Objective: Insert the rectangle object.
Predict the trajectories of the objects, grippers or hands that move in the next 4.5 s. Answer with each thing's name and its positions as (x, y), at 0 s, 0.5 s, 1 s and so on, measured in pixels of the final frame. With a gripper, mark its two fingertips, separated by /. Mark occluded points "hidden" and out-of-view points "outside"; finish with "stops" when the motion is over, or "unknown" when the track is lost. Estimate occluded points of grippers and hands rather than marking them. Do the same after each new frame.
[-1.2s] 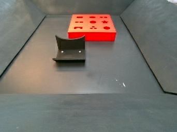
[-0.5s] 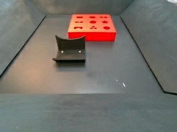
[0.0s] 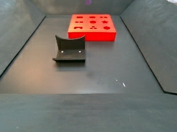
purple rectangular peg: (88, 1) (85, 3) (84, 4) (81, 3) (80, 4) (79, 5) (78, 6) (80, 8) (80, 9) (79, 12)
robot gripper: outside outside outside outside (80, 1)/(80, 0) (79, 1)/(79, 1) (77, 2)/(78, 2) (80, 6)/(80, 4) (79, 7)/(80, 6) (79, 10)/(80, 9)

